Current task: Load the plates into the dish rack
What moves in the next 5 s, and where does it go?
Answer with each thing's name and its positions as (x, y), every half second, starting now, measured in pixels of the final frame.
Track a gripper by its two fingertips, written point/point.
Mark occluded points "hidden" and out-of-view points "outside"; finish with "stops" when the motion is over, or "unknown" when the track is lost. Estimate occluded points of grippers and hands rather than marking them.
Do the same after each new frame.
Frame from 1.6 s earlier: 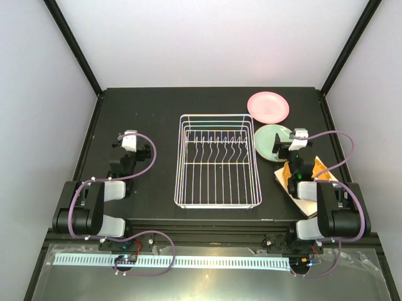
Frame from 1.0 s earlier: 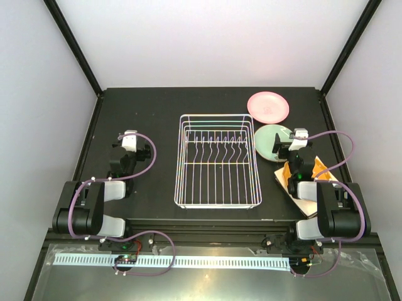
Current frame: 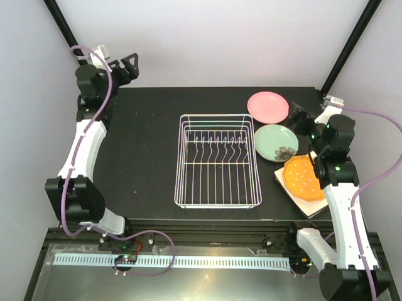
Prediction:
orange polka-dot plate: (307, 178) (307, 178) (307, 178) (307, 178) (307, 178) (307, 178) (307, 178) (305, 174) (303, 170) (299, 168) (294, 166)
robot's left gripper: (119, 62)/(137, 55) (132, 103)/(147, 93) (184, 138)/(205, 140) (192, 148)/(214, 156) (198, 153)/(219, 165) (196, 155)/(217, 167) (194, 152)/(215, 165) (194, 146)/(215, 160) (193, 145)/(214, 160) (191, 143)/(212, 158) (196, 143)/(217, 157)
robot's right gripper: (290, 104)/(314, 111) (290, 129)/(312, 142) (297, 162)/(315, 177) (302, 178)/(312, 194) (310, 184)/(316, 201) (311, 190)/(316, 205) (312, 191)/(316, 204) (314, 191)/(316, 199) (315, 189)/(315, 189) (312, 184)/(313, 185) (310, 183)/(310, 184)

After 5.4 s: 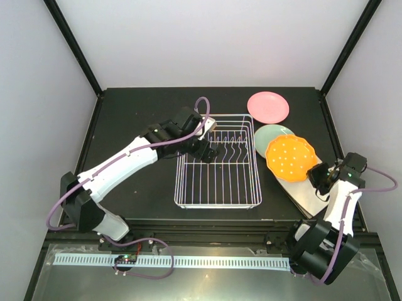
orange polka-dot plate: (291, 159) (285, 147) (269, 142) (250, 140) (244, 135) (240, 131) (238, 131) (237, 136) (240, 133) (245, 126) (243, 125)
robot's left gripper: (199, 142)/(219, 153) (212, 144)/(230, 154) (222, 142)/(238, 150) (224, 140)/(240, 147) (228, 139)/(232, 140) (223, 134)/(225, 134) (223, 139)/(224, 138) (222, 142)/(223, 140) (191, 120)/(199, 120) (193, 115)/(211, 137) (217, 139)/(225, 162)
robot's right gripper: (308, 173)/(308, 174) (305, 163)/(306, 163) (289, 153)/(290, 153) (270, 150)/(271, 150) (264, 145)/(265, 146) (255, 135)/(262, 140) (257, 124)/(264, 129) (252, 131)/(253, 132) (256, 128)/(257, 130) (261, 121)/(263, 124) (259, 120)/(261, 122)

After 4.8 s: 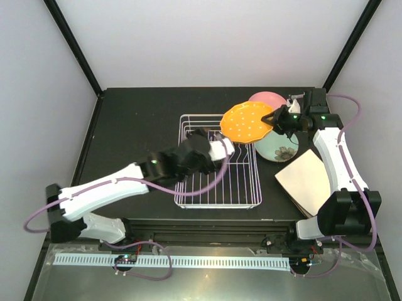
orange polka-dot plate: (247, 122) (238, 127) (235, 131) (234, 133) (225, 132) (186, 118) (186, 122) (187, 132) (189, 138) (192, 140) (196, 140)
robot's left gripper: (208, 130)/(222, 154) (217, 133)/(226, 156) (220, 132)/(229, 154) (226, 144)/(228, 150) (223, 144)/(225, 150) (180, 124)/(185, 126) (185, 126)/(190, 126) (186, 134)/(191, 134) (189, 136)/(194, 136) (191, 143)/(196, 143) (198, 142)/(208, 143)
robot's right gripper: (262, 119)/(264, 122) (252, 123)/(255, 125) (250, 130)/(252, 133) (248, 133)/(250, 136) (243, 125)/(251, 135) (255, 118)/(267, 131) (256, 124)/(268, 137) (262, 125)/(275, 139) (263, 127)/(278, 141) stops

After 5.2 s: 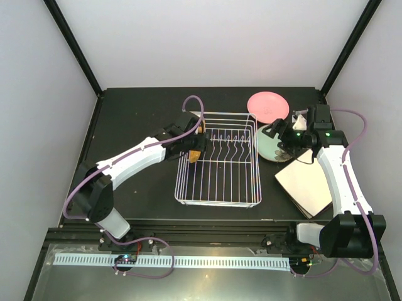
orange polka-dot plate: (197, 140) (197, 139) (197, 139) (197, 139) (196, 139) (194, 137) (189, 133) (187, 131) stops
white wire dish rack: (219, 160) (219, 160) (219, 160) (219, 160) (217, 160) (214, 160) (210, 154) (209, 150) stops
robot's left gripper: (194, 140)/(209, 141) (174, 126)/(190, 125) (177, 143)/(188, 143) (175, 146)/(186, 146) (182, 148)/(184, 148) (179, 145)/(179, 145) (173, 142)/(174, 142) (172, 141)/(173, 141) (163, 140)/(176, 138) (152, 128)/(169, 125) (192, 143)/(209, 145)
robot's right gripper: (263, 131)/(278, 144) (262, 131)/(276, 144) (262, 131)/(276, 145) (262, 131)/(276, 145) (263, 132)/(278, 146) (266, 134)/(281, 147) (269, 134)/(284, 147) (274, 135)/(288, 149) (274, 136)/(288, 150) (279, 137)/(294, 151) (283, 144)/(298, 158)

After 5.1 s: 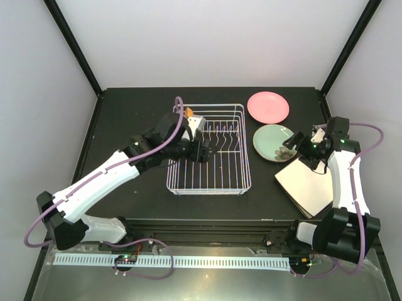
orange polka-dot plate: (187, 130) (187, 130) (187, 130) (187, 130) (187, 130) (186, 130) (184, 126) (183, 113) (183, 108) stops
white wire dish rack: (209, 149) (209, 149) (209, 149) (209, 149) (209, 149) (208, 149) (206, 144) (204, 131) (203, 125) stops
robot's left gripper: (200, 145)/(217, 149) (215, 138)/(231, 142) (219, 139)/(235, 145) (164, 148)/(181, 147) (159, 154)/(175, 152) (166, 157)/(176, 155) (170, 155)/(176, 154) (168, 133)/(174, 132) (162, 129)/(172, 127) (148, 130)/(160, 127) (204, 152)/(215, 151)
robot's right gripper: (284, 143)/(299, 158) (302, 148)/(317, 165) (298, 153)/(309, 171) (267, 153)/(276, 162) (243, 152)/(250, 157) (241, 151)/(243, 152) (240, 146)/(241, 146) (236, 129)/(237, 130) (236, 124)/(241, 128) (252, 120)/(260, 126) (274, 114)/(287, 123)

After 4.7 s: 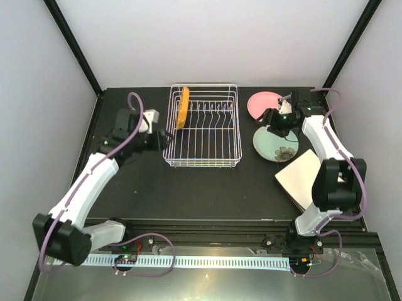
robot's left gripper: (161, 139)/(174, 138) (222, 159)/(234, 157) (247, 159)/(258, 156) (259, 164)/(270, 161) (271, 171)/(282, 168) (271, 176)/(282, 174) (274, 176)/(285, 174) (278, 176)/(289, 173) (266, 170)/(276, 167) (269, 173)/(280, 169) (272, 175)/(282, 171)
robot's right gripper: (256, 122)/(267, 129) (285, 114)/(298, 124) (301, 115)/(313, 129) (300, 114)/(309, 129) (296, 124)/(305, 139) (295, 124)/(304, 139) (295, 124)/(304, 139) (294, 124)/(304, 139) (294, 124)/(304, 139) (295, 124)/(305, 139) (293, 128)/(304, 143)

